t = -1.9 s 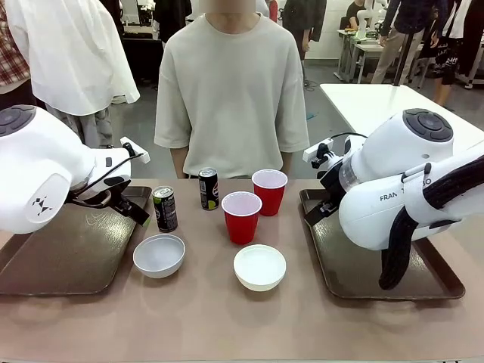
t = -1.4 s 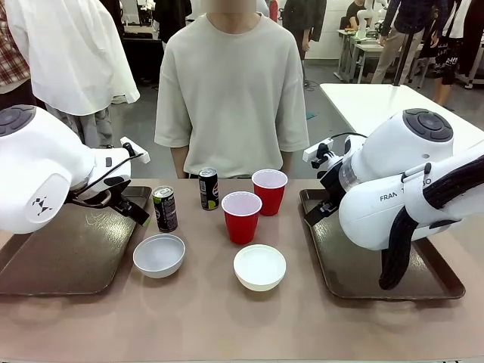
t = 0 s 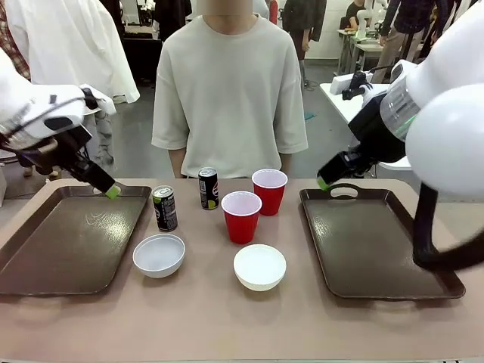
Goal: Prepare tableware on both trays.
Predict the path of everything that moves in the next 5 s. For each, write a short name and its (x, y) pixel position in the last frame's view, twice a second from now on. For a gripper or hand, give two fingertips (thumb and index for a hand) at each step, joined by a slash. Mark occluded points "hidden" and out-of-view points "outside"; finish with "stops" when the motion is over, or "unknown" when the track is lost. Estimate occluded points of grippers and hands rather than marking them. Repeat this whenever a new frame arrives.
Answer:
black Pepsi can: (209, 189) (209, 189) (209, 189) (209, 189) (209, 189) (209, 189) (209, 189) (211, 171) (218, 125) (224, 79) (188, 92)
hand on the left: outside outside outside outside outside outside (187, 164)/(182, 178) (217, 147)/(201, 171) (229, 110)/(207, 120) (240, 72)/(213, 70) (203, 86)/(175, 86)
robot's left gripper: (114, 194)/(88, 177) (81, 169)/(77, 177) (54, 172)/(52, 194) (50, 162)/(46, 185) stops
robot's right gripper: (357, 170)/(323, 183) (390, 156)/(380, 136) (423, 179)/(427, 144) (407, 201)/(401, 171) (414, 202)/(409, 169) (413, 202)/(408, 170) (409, 203)/(400, 173) (358, 200)/(323, 188) (338, 207)/(299, 202) (329, 256)/(290, 260) (306, 254)/(269, 258)

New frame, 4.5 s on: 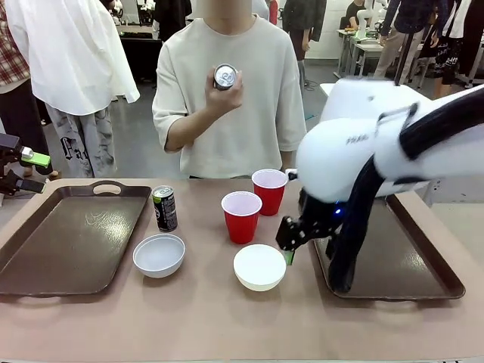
black Pepsi can: (224, 79) (188, 92) (111, 168) (98, 200) stops
red plastic cup: (241, 217) (241, 217) (241, 217) (241, 217) (241, 217) (241, 217) (241, 217) (241, 217) (244, 215) (270, 212) (333, 209)
white bowl: (259, 267) (259, 267) (259, 267) (260, 266) (261, 260) (280, 219) (293, 201) (367, 196) (375, 195) (392, 205) (424, 231)
hand on the left: (240, 72)/(213, 70) (203, 86)/(175, 86) (118, 156)/(94, 162) (107, 194)/(83, 199) outside outside outside outside outside outside outside
hand on the right: outside outside outside outside outside outside (254, 171)/(256, 181) (231, 144)/(225, 150) (237, 171)/(245, 188) (262, 189)/(285, 207) (314, 192)/(355, 194)
robot's right gripper: (329, 256)/(290, 260) (306, 254)/(269, 258) (292, 260)/(273, 262) (286, 256)/(272, 257) (284, 257)/(283, 257) (308, 215)/(306, 215) (322, 199)/(321, 198) (390, 192)/(389, 192) (406, 190)/(405, 190) (406, 195)/(404, 195) (466, 233)/(465, 233)

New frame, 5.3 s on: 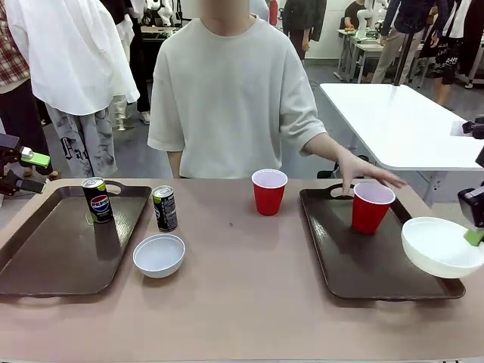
red plastic cup: (269, 191) (269, 191) (269, 191) (269, 191) (269, 191) (269, 191) (269, 191) (269, 191) (257, 178) (228, 146) (199, 113)
white bowl: (443, 247) (397, 237) (369, 234) (370, 243) (371, 250) stops
hand on the left: outside outside outside outside outside outside (197, 172)/(190, 179) (239, 178)/(238, 192) (251, 170)/(257, 186) (219, 141)/(230, 155) (187, 113)/(204, 123)
robot's left gripper: (50, 165)/(46, 189) (50, 165)/(46, 189) (50, 165)/(46, 189) (50, 165)/(46, 189) (50, 165)/(46, 189) (50, 165)/(46, 189) (50, 165)/(46, 189) (50, 165)/(46, 189) (50, 165)/(46, 189) (114, 171)/(93, 183) (102, 199)/(77, 202)
robot's right gripper: (475, 242)/(474, 242) (422, 226)/(421, 226) (390, 234)/(389, 234) (392, 238)/(391, 238) (405, 241)/(382, 242) (425, 215)/(395, 213) (404, 215)/(394, 189) (392, 196)/(393, 154) (391, 199)/(390, 159) stops

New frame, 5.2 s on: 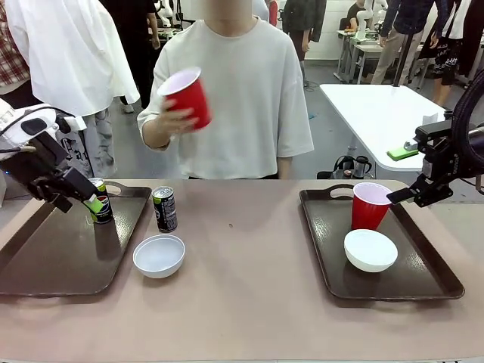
black Pepsi can: (165, 209) (165, 209) (165, 209) (165, 209) (165, 209) (165, 209) (165, 209) (165, 209) (165, 209) (182, 157) (221, 90)
red plastic cup: (187, 100) (160, 141) (134, 181) (113, 214) stops
hand on the left: (175, 101)/(193, 110) (153, 119)/(166, 127) (132, 138)/(139, 144) (115, 152)/(118, 157) outside outside outside outside outside outside outside
hand on the right: outside outside outside outside outside outside (257, 179)/(259, 188) (223, 159)/(216, 174) (182, 188)/(169, 207) (195, 154)/(173, 167) (236, 87)/(206, 92)
robot's left gripper: (99, 208)/(72, 208) (44, 227)/(18, 225) (44, 229)/(18, 227) (115, 239)/(83, 234) (146, 255)/(115, 248) (147, 257)/(116, 249) (157, 255)/(127, 246) (156, 255)/(125, 246) (153, 257)/(126, 248) (127, 258)/(100, 247) (128, 250)/(101, 241)

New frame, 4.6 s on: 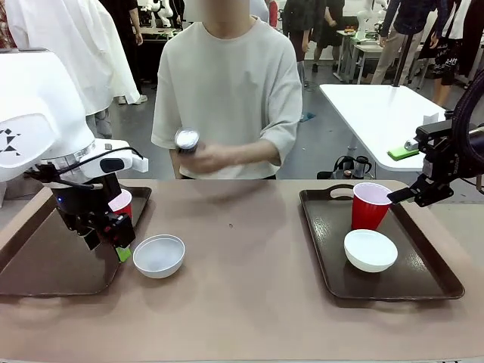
black Pepsi can: (187, 144) (230, 76) (275, 138) (316, 186) (332, 206) stops
light grey bowl: (159, 256) (159, 256) (159, 256) (159, 256) (163, 257) (162, 255) (136, 232) (81, 203) (60, 218) (61, 238) (62, 245)
hand on the right: (200, 144)/(176, 155) (245, 73)/(214, 76) (290, 132)/(266, 127) (330, 178)/(304, 183) (342, 171)/(330, 180) (330, 175)/(327, 184) outside outside outside outside outside
robot's left gripper: (125, 257)/(98, 246) (130, 250)/(104, 242) (144, 257)/(120, 251) (152, 260)/(130, 254) (155, 261)/(142, 258) (149, 257)/(148, 256) (125, 230)/(123, 230) (57, 206)/(55, 206) (36, 222)/(34, 222) (45, 240)/(43, 240) (56, 244)/(31, 245)

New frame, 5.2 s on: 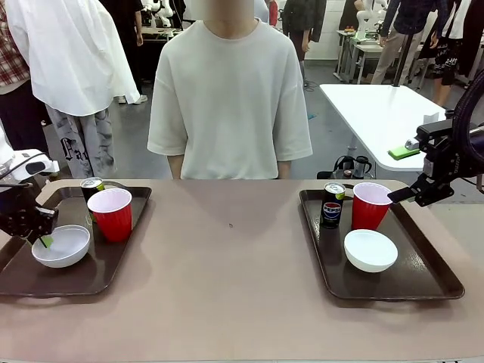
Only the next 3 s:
robot's left gripper: (57, 240)/(29, 241) (60, 227)/(29, 226) (63, 222)/(25, 220) (65, 222)/(26, 220) (85, 186)/(56, 201) (43, 136)/(46, 181) (30, 144)/(37, 191)

